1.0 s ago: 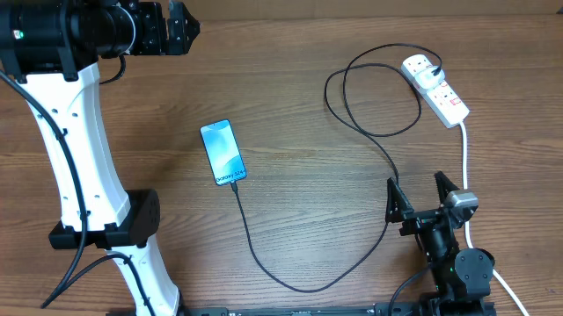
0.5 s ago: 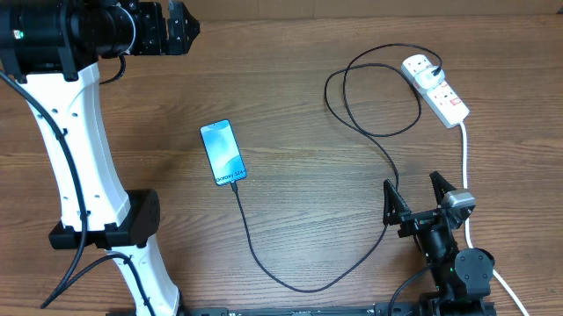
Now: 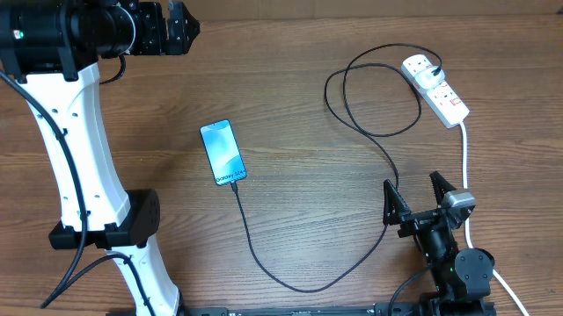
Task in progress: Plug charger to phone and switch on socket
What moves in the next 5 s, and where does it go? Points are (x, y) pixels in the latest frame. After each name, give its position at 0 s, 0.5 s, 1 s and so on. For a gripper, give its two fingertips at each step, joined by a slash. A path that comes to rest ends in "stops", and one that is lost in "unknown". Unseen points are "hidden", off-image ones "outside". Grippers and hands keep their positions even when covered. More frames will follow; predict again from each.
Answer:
robot's left gripper: (141, 33)/(193, 29) (120, 48)/(177, 45) (100, 73)/(163, 73) (118, 134)/(178, 139) (139, 168)/(192, 175) (149, 181)/(198, 188) stops

